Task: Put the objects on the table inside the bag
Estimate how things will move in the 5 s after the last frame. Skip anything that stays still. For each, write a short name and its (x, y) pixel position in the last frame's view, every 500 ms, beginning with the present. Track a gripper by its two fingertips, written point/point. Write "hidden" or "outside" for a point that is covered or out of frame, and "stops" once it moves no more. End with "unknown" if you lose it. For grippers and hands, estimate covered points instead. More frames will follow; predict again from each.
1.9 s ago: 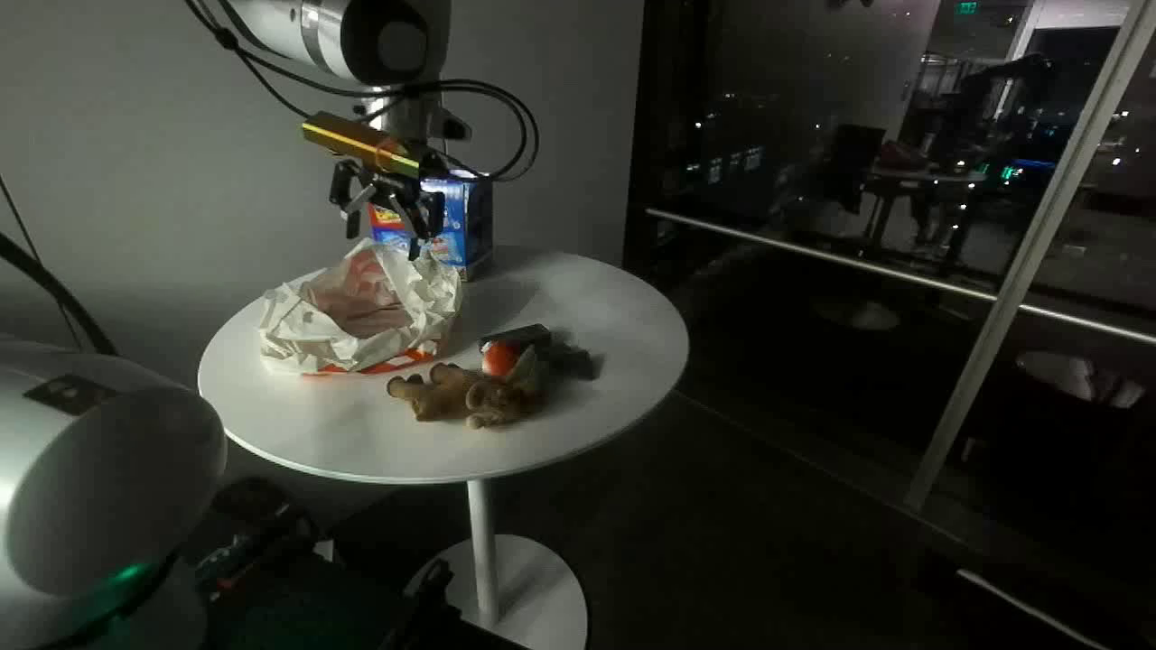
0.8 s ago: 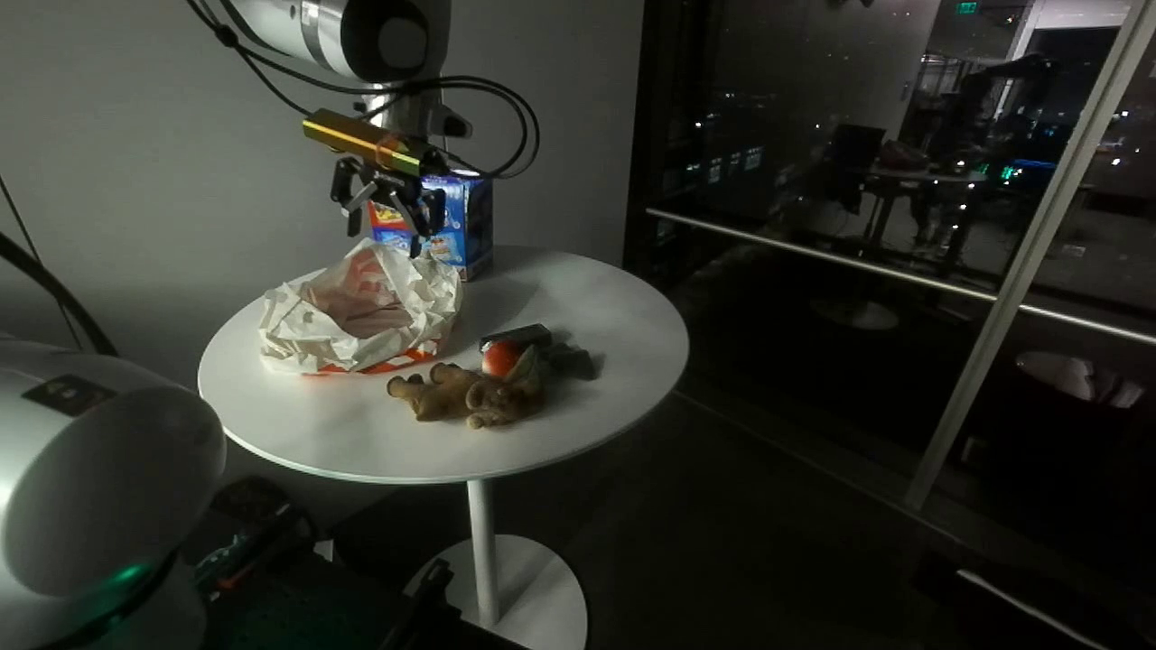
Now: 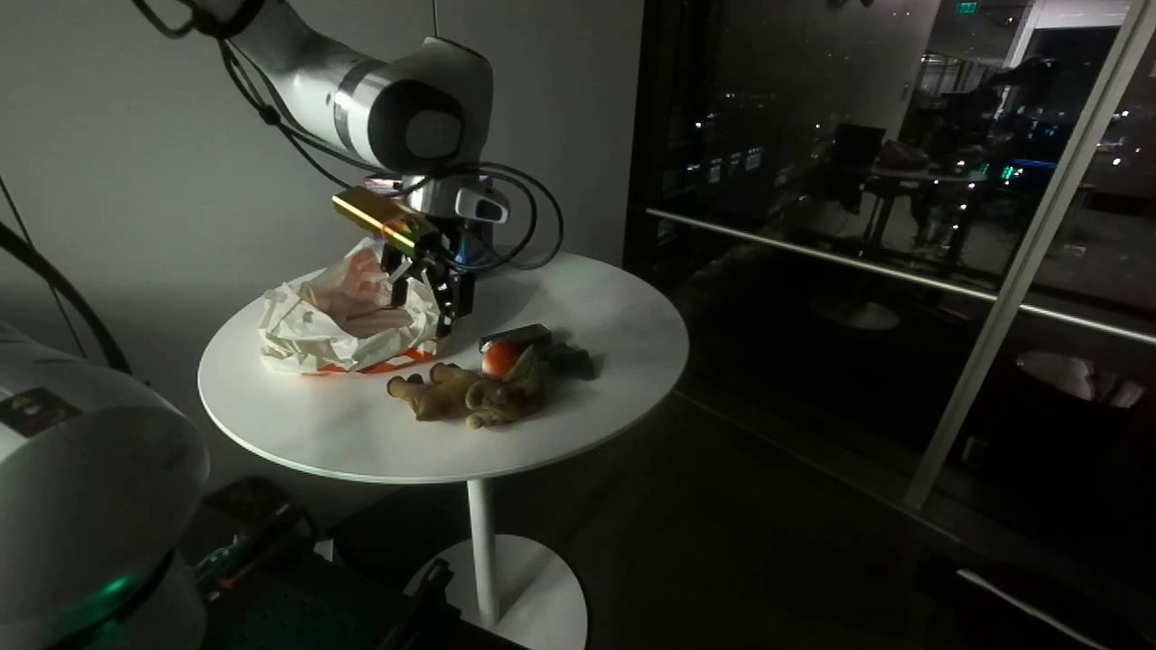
brown plush animal: (462, 395) (462, 395) (464, 397) (461, 380) (439, 323) (402, 282) (332, 283) (363, 277) (369, 308) (373, 330) (375, 327)
gripper: (443, 334)/(400, 307) (461, 392)/(420, 367) (471, 417)/(442, 400) (478, 406)/(470, 402) (463, 345)/(457, 343) (406, 285)/(399, 284) (339, 282)/(332, 283) (370, 268)/(363, 271) (384, 328)/(377, 330) (400, 333)/(378, 338) (410, 277)/(363, 285)

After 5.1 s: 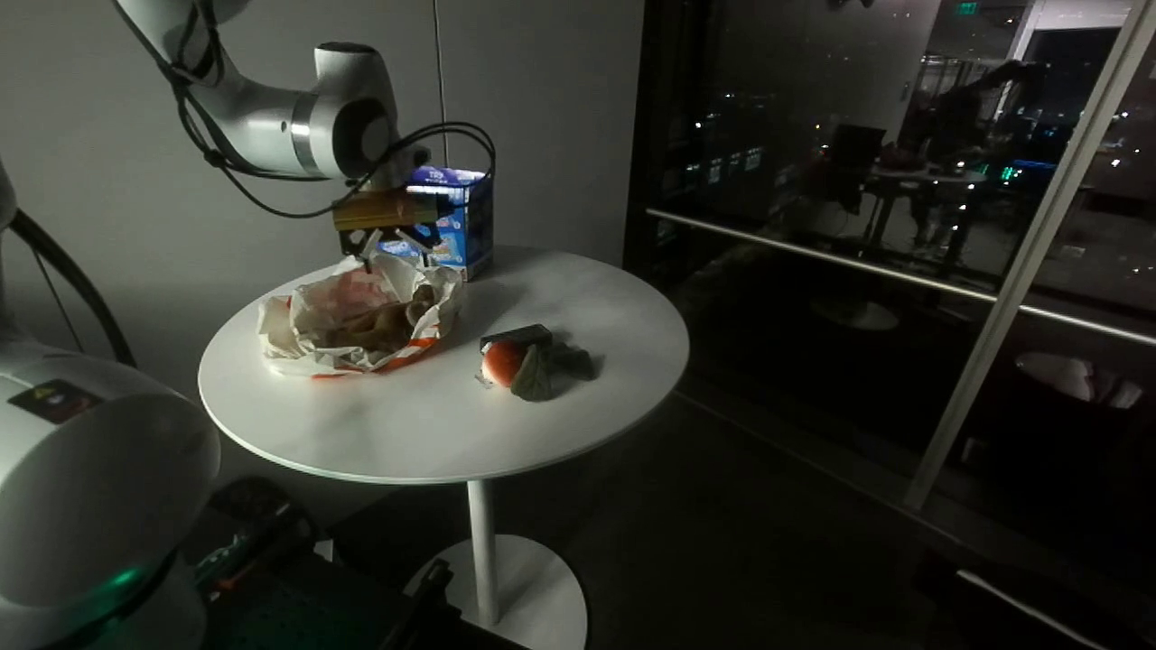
orange and green plush toy: (529, 367) (529, 367) (523, 368) (517, 366) (513, 363) (507, 350) (463, 317) (384, 303) (352, 310) (356, 315) (365, 316)
gripper: (424, 264)/(372, 271) (505, 287)/(454, 286) (550, 342)/(504, 334) (503, 369)/(462, 354) (501, 377)/(474, 368) (498, 369)/(491, 367) (468, 316)/(461, 316) (382, 301)/(375, 302) (322, 313)/(314, 315) (372, 324)/(365, 326) (374, 315)/(351, 324)

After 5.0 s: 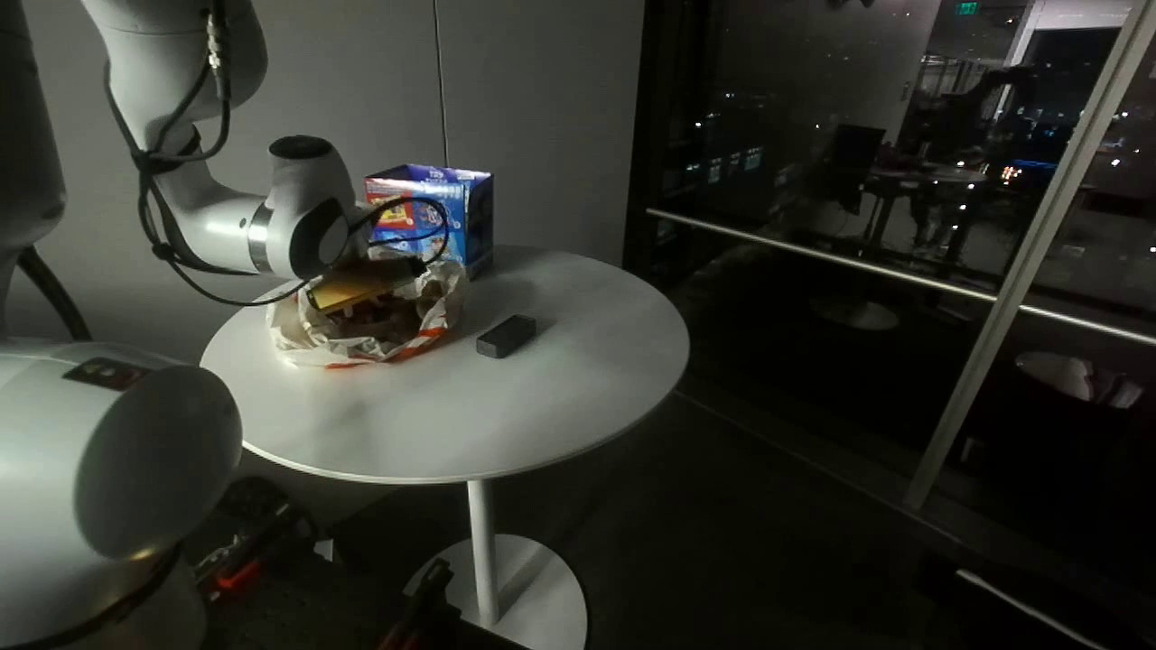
brown plush animal: (388, 321) (409, 318) stops
orange and green plush toy: (365, 316) (390, 310) (397, 306) stops
dark gray block: (506, 336) (506, 336) (506, 336) (506, 336) (506, 336) (506, 336) (506, 336) (505, 335) (504, 333) (502, 330) (474, 298)
white and orange plastic bag: (367, 314) (383, 311) stops
gripper: (374, 315)/(351, 324) (448, 287)/(408, 305) (467, 283)/(421, 296) (508, 315)/(462, 318) (494, 311)/(449, 307) (511, 312)/(468, 304) (517, 328)/(475, 319) (522, 338)/(481, 329) (515, 344)/(491, 339) (513, 334)/(489, 329) (491, 296)/(466, 296)

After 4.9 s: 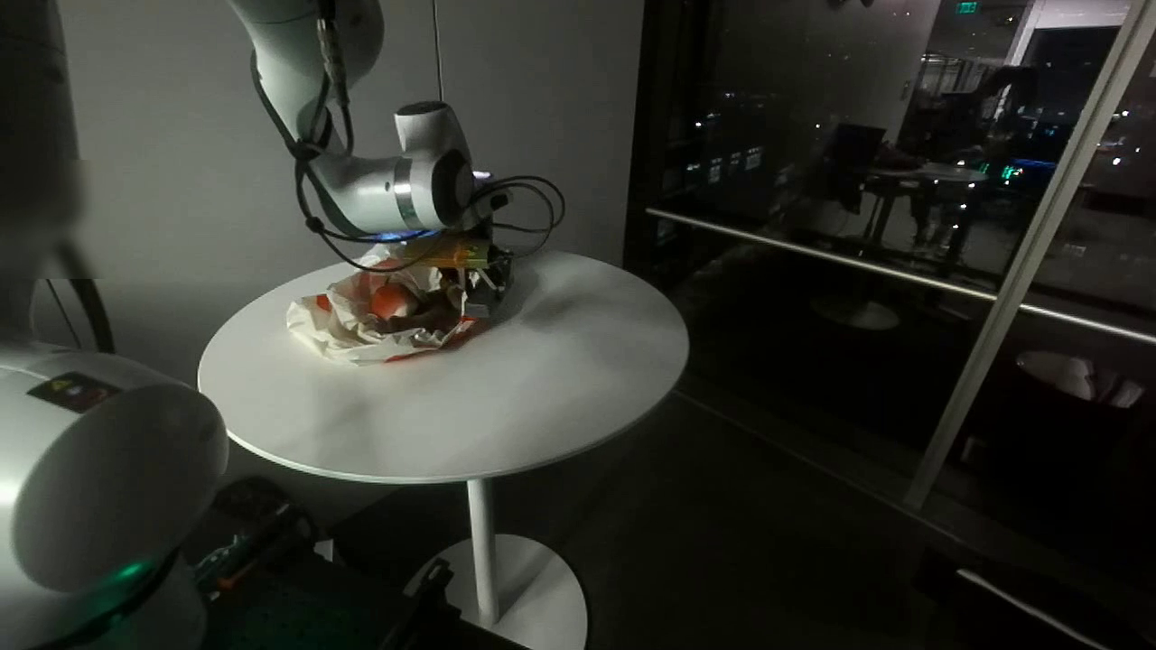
orange and green plush toy: (399, 302) (379, 302) (365, 305) (365, 311) (363, 312) (358, 312) stops
dark gray block: (484, 298) (410, 298) (389, 287) (398, 303) (405, 310) (401, 308) stops
gripper: (499, 299)/(473, 298) (425, 289)/(398, 292) (397, 280)/(369, 287) (412, 299)/(385, 308) (414, 303)/(387, 313) (414, 299)/(368, 316) (414, 296)/(368, 313) (422, 270)/(374, 284) (443, 296)/(390, 297) (404, 339)/(349, 324) (401, 344)/(345, 328)

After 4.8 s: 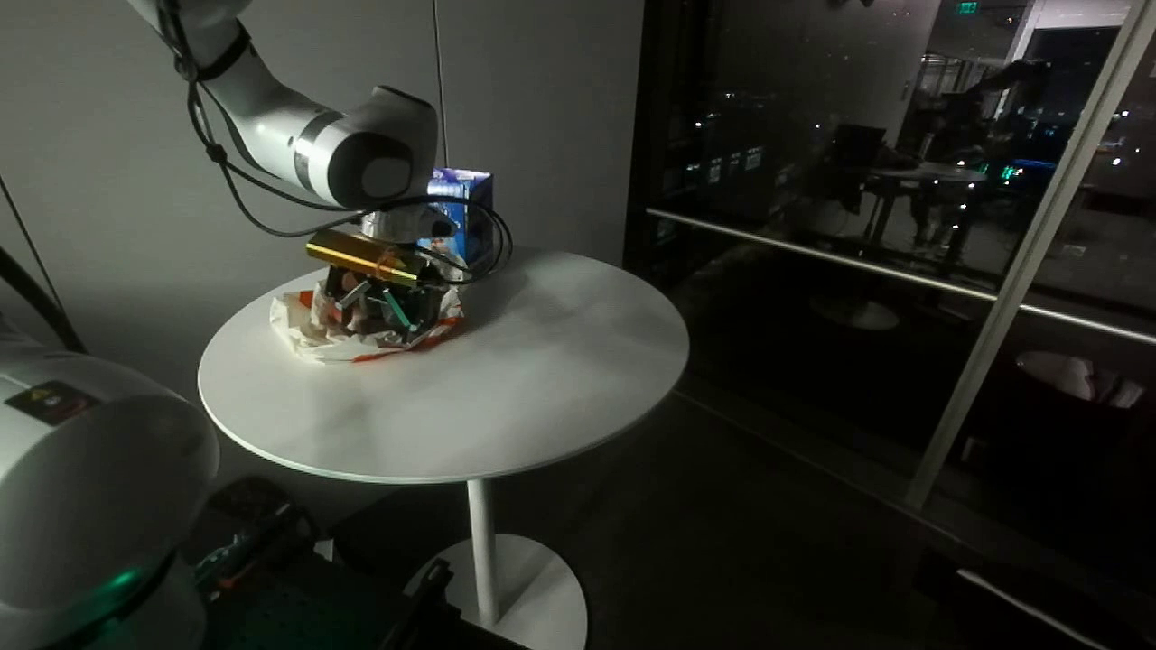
gripper: (405, 341)/(349, 326) (391, 340)/(338, 323) (401, 343)/(353, 325) (391, 362)/(345, 344) (385, 361)/(346, 347) (384, 366)/(368, 362) (388, 362)/(384, 362) (383, 339)/(379, 339) (373, 310)/(370, 311) (359, 283)/(356, 284) (380, 257)/(378, 258)

